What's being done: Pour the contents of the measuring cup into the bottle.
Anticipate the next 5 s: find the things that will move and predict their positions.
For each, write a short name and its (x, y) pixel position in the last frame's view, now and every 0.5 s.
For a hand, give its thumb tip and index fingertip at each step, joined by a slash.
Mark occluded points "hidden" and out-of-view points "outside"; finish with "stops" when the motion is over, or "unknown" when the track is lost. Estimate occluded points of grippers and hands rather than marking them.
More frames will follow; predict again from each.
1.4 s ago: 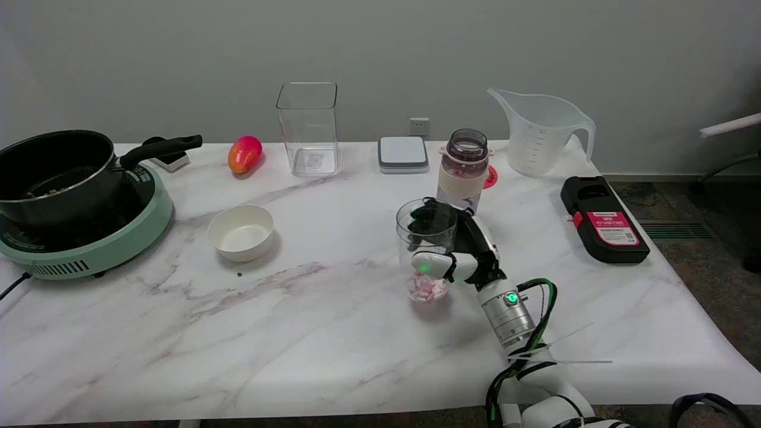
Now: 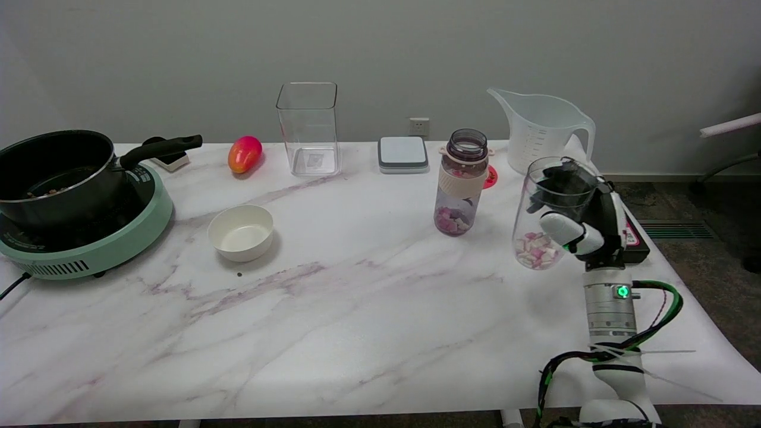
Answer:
clear glass cup: (552, 212) (571, 182) (575, 150) (578, 107) (563, 89) (545, 91) (533, 92) (525, 93) (524, 101) stops
pink and white marshmallow pieces: (537, 250) (554, 221) (568, 191) (587, 152) (587, 129) (579, 122) (572, 115) (567, 111) (565, 114) stops
five-fingered robot hand: (543, 220)/(545, 172) (562, 186)/(563, 140) (561, 156)/(565, 109) (552, 119)/(564, 70) (532, 107)/(546, 54) (510, 117)/(525, 60) (496, 124)/(509, 64) (487, 129)/(497, 66) (486, 136)/(495, 73) (489, 143)/(496, 80) (490, 142)/(494, 79)

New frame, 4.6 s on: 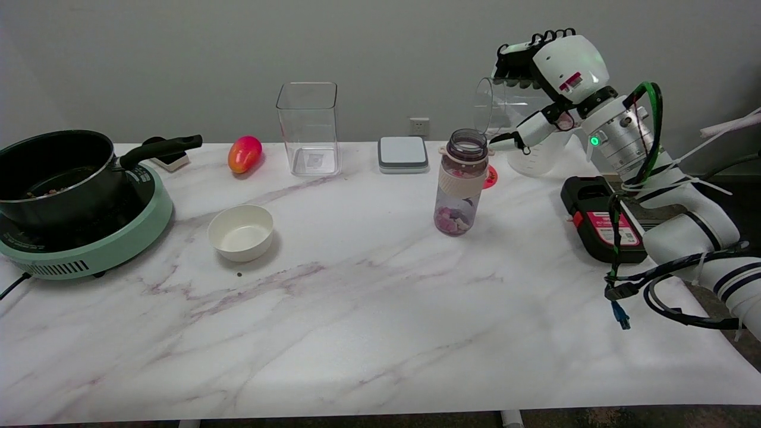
pink and white marshmallow pieces: (564, 117) (561, 114) (558, 112) (548, 112) (513, 117) (496, 121) (479, 129) (470, 152) (463, 179) (457, 206) (455, 212)
robot's hand: (537, 86) (534, 85) (530, 80) (531, 74) stops

